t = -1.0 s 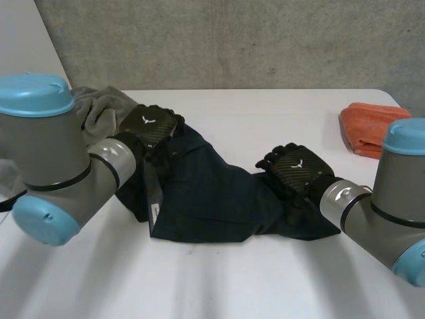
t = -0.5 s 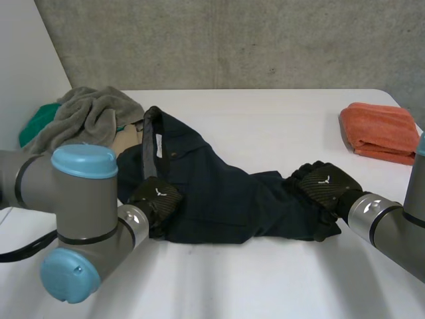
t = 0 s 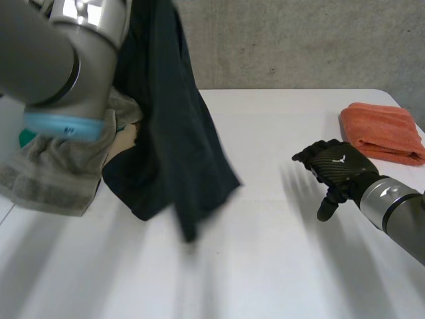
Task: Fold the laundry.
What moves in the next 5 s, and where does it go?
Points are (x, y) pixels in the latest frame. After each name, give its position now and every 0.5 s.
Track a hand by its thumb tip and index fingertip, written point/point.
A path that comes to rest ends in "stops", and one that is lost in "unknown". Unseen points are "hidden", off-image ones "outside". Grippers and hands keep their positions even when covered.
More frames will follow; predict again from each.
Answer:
dark navy shorts: (166, 116) (191, 205) (187, 203) (188, 199) (213, 177) (268, 155) (280, 193) (295, 204) (285, 194) (259, 174) (232, 154)
left robot hand: outside (246, 160)/(280, 95) (142, 274)/(156, 243) (143, 269)/(154, 248) (164, 244)/(175, 223) outside (216, 233)/(233, 201) (249, 259)/(265, 240) (238, 221)/(252, 208) (192, 136)/(204, 123) (147, 50)/(156, 37)
right robot hand: (322, 217)/(293, 158) (333, 215)/(305, 157) (292, 224)/(256, 180) (286, 202)/(266, 181) (316, 161)/(306, 147) (361, 63)/(352, 48) (331, 104)/(318, 90) (332, 107)/(318, 97) (335, 99)/(324, 90) (336, 90)/(327, 79) (337, 81)/(331, 68)

